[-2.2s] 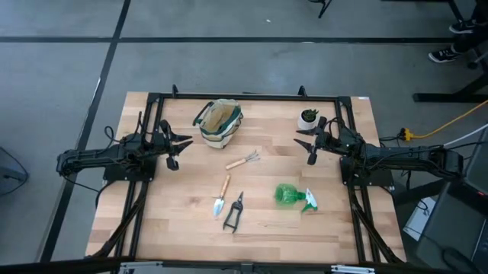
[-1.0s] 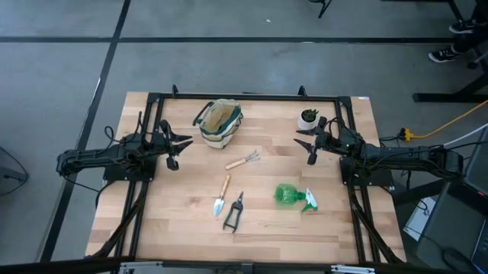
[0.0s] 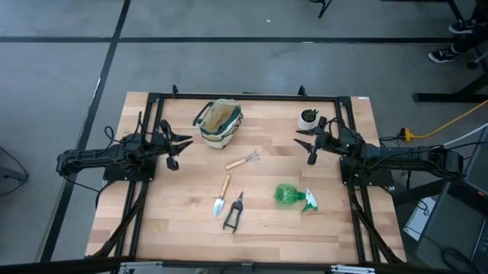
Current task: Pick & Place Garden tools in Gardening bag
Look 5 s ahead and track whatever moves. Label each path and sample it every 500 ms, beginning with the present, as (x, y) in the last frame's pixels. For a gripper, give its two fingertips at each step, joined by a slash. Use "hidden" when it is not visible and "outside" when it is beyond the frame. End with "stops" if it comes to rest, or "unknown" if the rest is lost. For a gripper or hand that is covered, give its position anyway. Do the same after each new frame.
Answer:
robot's left gripper: (193, 138)/(193, 141) (193, 138)/(193, 141) (192, 137)/(192, 140) (190, 136)/(190, 140) (199, 137)/(200, 140) (223, 136)/(224, 145) (245, 146)/(247, 156) (248, 155)/(249, 164) (241, 157)/(242, 165) (239, 159)/(240, 167) (239, 162)/(240, 166)

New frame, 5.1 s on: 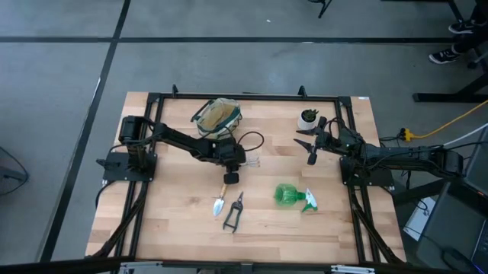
wooden-handled hand rake: (243, 164) (246, 161) (249, 150) (251, 133) (254, 116) (238, 109) (227, 102) (225, 100) (226, 102) stops
robot's left gripper: (239, 163)/(239, 166) (242, 161)/(242, 164) (251, 150)/(251, 153) (259, 143)/(259, 146) (249, 116)/(251, 120) (230, 109)/(232, 112) (223, 101)/(225, 104) (222, 98)/(225, 100) (221, 99)/(224, 101) (223, 104)/(226, 106) (220, 106)/(223, 108)

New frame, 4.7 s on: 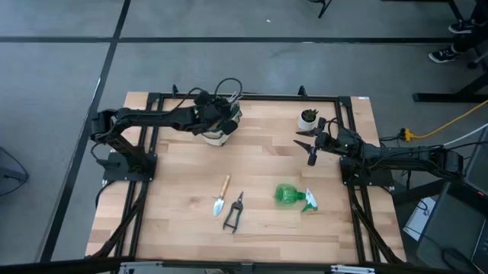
wooden-handled trowel: (222, 196) (222, 196) (222, 196) (222, 196) (222, 196) (222, 196) (222, 196) (222, 196) (222, 196) (219, 194) (212, 187)
robot's left gripper: (224, 105)/(227, 108) (218, 109)/(220, 111) (219, 109)/(222, 112) (217, 107)/(221, 110) (223, 108)/(227, 111) (234, 120)/(237, 124) (241, 150)/(242, 156) (231, 173)/(231, 179) (226, 178)/(229, 185) stops

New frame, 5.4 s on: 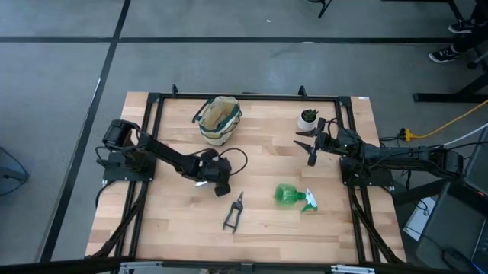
wooden-handled trowel: (213, 178) (227, 172) (238, 173) (241, 177) (241, 177) (242, 177) (242, 177) (242, 177) (242, 176) stops
robot's left gripper: (226, 170)/(228, 173) (242, 159)/(243, 162) (257, 169)/(258, 172) (256, 182)/(255, 186) (257, 176)/(256, 183) (235, 176)/(236, 185) (226, 178)/(227, 185) (227, 177)/(227, 177) (228, 177)/(228, 178) (232, 160)/(232, 160) (245, 162)/(245, 162)

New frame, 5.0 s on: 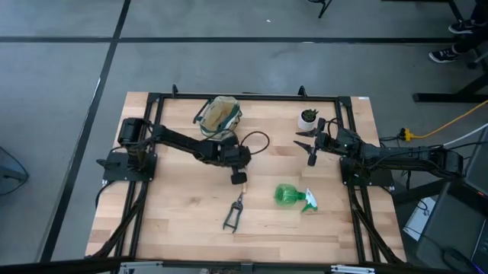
wooden-handled trowel: (245, 174) hidden hidden hidden hidden hidden (232, 170) (231, 169) (232, 171) (236, 176) (239, 181)
robot's left gripper: (245, 162)/(245, 162) (250, 184)/(250, 184) (249, 188)/(249, 188) (237, 186)/(237, 186) (222, 175)/(222, 176) (225, 166)/(225, 170) (237, 161)/(232, 167) (236, 163)/(229, 166) (236, 163)/(229, 166) (231, 167)/(229, 170) (236, 182)/(235, 185)

